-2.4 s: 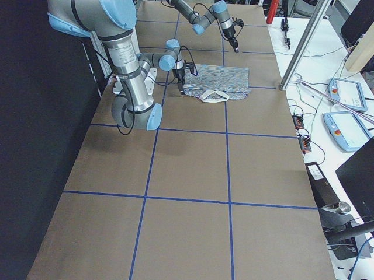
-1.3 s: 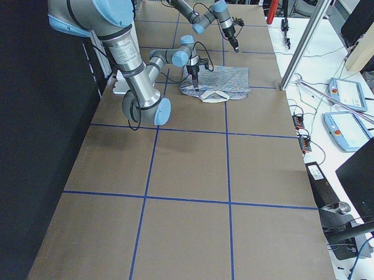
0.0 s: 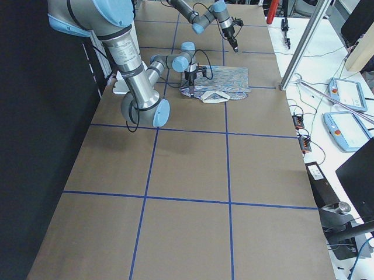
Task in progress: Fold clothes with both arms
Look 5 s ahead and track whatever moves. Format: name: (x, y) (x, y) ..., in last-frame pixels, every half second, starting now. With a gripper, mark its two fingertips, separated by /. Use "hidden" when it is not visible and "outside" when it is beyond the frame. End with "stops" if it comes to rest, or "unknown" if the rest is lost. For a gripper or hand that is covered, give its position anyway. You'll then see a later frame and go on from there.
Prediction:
robot's right gripper: (192, 90)/(193, 97) (199, 98)/(200, 105) (207, 102)/(209, 110) (216, 85)/(218, 93) (216, 82)/(217, 90) (214, 89)/(215, 96) (221, 97)/(224, 105) (226, 102)/(229, 110) (216, 88)/(214, 98) (201, 84)/(194, 93) (196, 93)/(189, 100)

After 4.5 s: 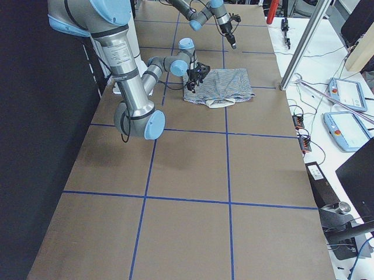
striped shirt with white collar: (218, 86) (218, 86) (218, 86) (218, 86) (217, 86) (213, 86) (213, 86) (212, 86) (212, 86) (212, 86) (209, 85)
robot's left gripper: (234, 49)/(235, 50) (234, 49)/(235, 50) (233, 49)/(235, 50) (233, 49)/(235, 50) (225, 49)/(226, 50) (200, 58)/(202, 58) (188, 62)/(190, 64) (182, 66)/(184, 68) (181, 67)/(183, 69) (180, 68)/(181, 70) (180, 67)/(180, 67)
robot's right gripper: (201, 84)/(195, 93) (196, 92)/(189, 99) (195, 97)/(190, 102) (193, 98)/(192, 99) (189, 93)/(188, 93) (183, 90)/(183, 90) stops

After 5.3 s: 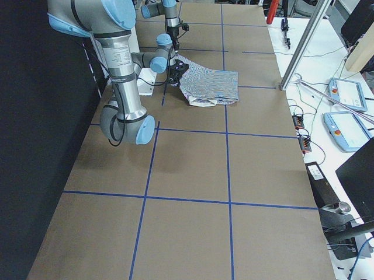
striped shirt with white collar: (206, 83) (208, 83) (210, 83) (212, 84) (215, 84) (218, 84) stops
robot's left gripper: (177, 57)/(177, 57) (181, 46)/(181, 46) (205, 51)/(205, 51) (218, 58)/(218, 58) (235, 61)/(236, 62) (234, 60)/(236, 61) (223, 71)/(223, 71) (225, 77)/(225, 77) (244, 70)/(244, 70) (246, 49)/(246, 49) (245, 20)/(245, 20)
robot's right gripper: (179, 86)/(179, 86) (185, 73)/(184, 74) (208, 79)/(208, 80) (227, 86)/(227, 86) (241, 93)/(239, 95) (244, 87)/(237, 95) (238, 80)/(229, 90) (236, 80)/(228, 90) (236, 81)/(227, 91) (241, 93)/(234, 104) (246, 120)/(243, 134)

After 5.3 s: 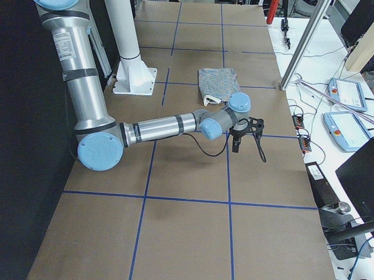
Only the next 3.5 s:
robot's left gripper: (241, 6)/(241, 6) outside outside outside stops
robot's right gripper: (238, 136)/(236, 151) (223, 163)/(223, 181) (207, 172)/(207, 191) (200, 167)/(199, 186) stops

